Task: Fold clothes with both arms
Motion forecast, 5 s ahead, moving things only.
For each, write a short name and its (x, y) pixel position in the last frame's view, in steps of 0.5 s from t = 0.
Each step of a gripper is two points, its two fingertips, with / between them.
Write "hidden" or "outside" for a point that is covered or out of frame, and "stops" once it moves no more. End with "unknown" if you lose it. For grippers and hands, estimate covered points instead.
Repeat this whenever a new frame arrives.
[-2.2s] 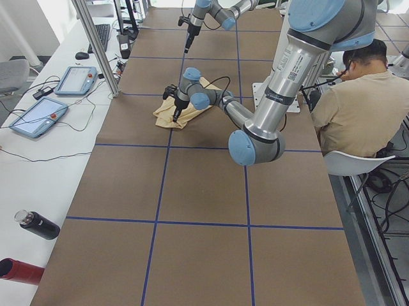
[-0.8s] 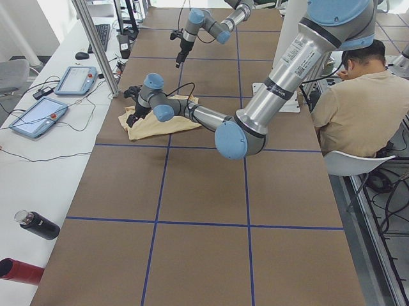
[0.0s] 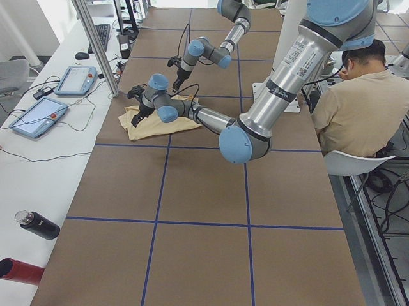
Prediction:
yellow shirt: (158, 119) (158, 119) (158, 119) (163, 115) (168, 111) (177, 105) (186, 100) (193, 96) stops
robot's right gripper: (174, 93)/(176, 90) (174, 96)/(176, 94) (174, 97)/(176, 95) (175, 97)/(176, 96) (183, 89)/(183, 88) (202, 77)/(203, 77) (207, 77)/(208, 76) (200, 80)/(202, 74) (202, 86)/(204, 77) (208, 91)/(209, 81) (210, 91)/(210, 81)

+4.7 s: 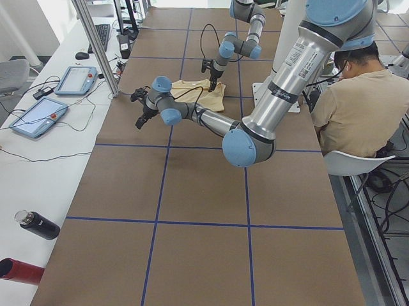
robot's left gripper: (139, 128)/(149, 118) (139, 128)/(149, 119) (141, 127)/(151, 118) (142, 127)/(152, 118) (142, 127)/(152, 118) (144, 129)/(154, 119) (146, 130)/(155, 121) (147, 130)/(157, 120) (148, 130)/(158, 120) (149, 130)/(158, 120) (156, 122)/(163, 111)
robot's right gripper: (210, 92)/(210, 82) (208, 90)/(209, 79) (208, 80)/(208, 70) (210, 74)/(210, 64) (198, 80)/(199, 70) (188, 91)/(189, 84) (188, 90)/(188, 87) (188, 89)/(188, 87) (189, 82)/(189, 82) (187, 78)/(187, 76) (188, 70)/(188, 62)

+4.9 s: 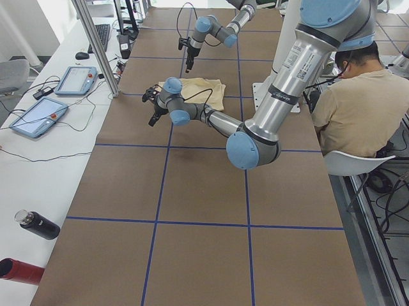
robot's left gripper: (152, 125)/(160, 114) (179, 113)/(184, 100) (207, 112)/(209, 99) (216, 112)/(217, 100) (219, 111)/(219, 104) (219, 111)/(219, 105) (219, 113)/(220, 106) (219, 110)/(219, 107) stops
robot's right gripper: (187, 73)/(187, 65) (195, 59)/(196, 53) (202, 55)/(204, 51) (203, 56)/(205, 52) (203, 56)/(205, 52) (203, 56)/(205, 52) (203, 56)/(205, 52) (203, 56)/(205, 52) (205, 59)/(208, 56) (211, 71)/(217, 68) (218, 82)/(225, 78)

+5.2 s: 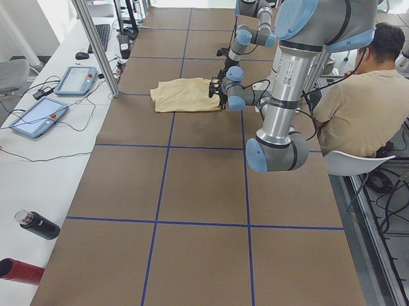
yellow shirt: (189, 96) (189, 96) (189, 96) (189, 96) (192, 94) (195, 93) (200, 92) (210, 93) (214, 93) (212, 94) (208, 95)
robot's left gripper: (219, 107)/(219, 107) (219, 107)/(219, 107) (219, 107)/(219, 107) (219, 107)/(219, 107) (219, 107)/(219, 107) (221, 101)/(221, 101) (235, 81)/(235, 81) (241, 79)/(241, 79) (224, 89)/(224, 89) (209, 96)/(209, 96) (198, 101)/(198, 101)
robot's right gripper: (219, 83)/(225, 80) (218, 86)/(224, 83) (218, 88)/(224, 85) (218, 88)/(222, 86) (219, 87)/(220, 87) (218, 83)/(218, 83) (233, 65)/(234, 65) (237, 61)/(238, 60) (214, 71)/(214, 71) (200, 76)/(201, 75) (194, 80)/(195, 80)

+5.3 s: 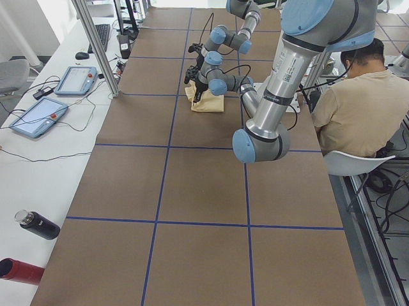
robot's left gripper: (193, 102)/(194, 100) (187, 105)/(192, 94) (185, 106)/(191, 96) (185, 106)/(191, 96) (186, 106)/(192, 95) (185, 115)/(194, 104) (168, 140)/(181, 129) (168, 181)/(182, 166) (177, 205)/(188, 187) (182, 203)/(193, 184) (191, 206)/(200, 186)
robot's right gripper: (190, 79)/(192, 78) (191, 81)/(197, 76) (197, 94)/(201, 87) (185, 86)/(188, 77) (175, 72)/(178, 63) (182, 40)/(182, 33) (195, 14)/(193, 8) (215, 4)/outside (219, 4)/outside (216, 9)/(215, 3) (219, 8)/(218, 2)

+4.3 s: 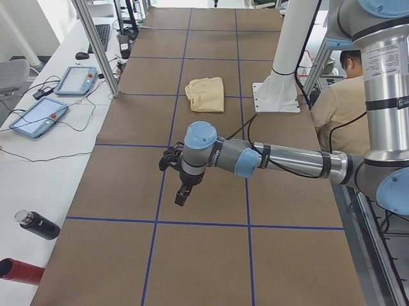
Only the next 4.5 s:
robot's left gripper: (180, 204)/(191, 186) (189, 204)/(198, 184) (191, 212)/(198, 190) (189, 211)/(197, 189) (189, 210)/(197, 189) (189, 211)/(197, 189) (190, 212)/(198, 190) (190, 212)/(198, 191) (191, 213)/(199, 192) (195, 216)/(202, 194)

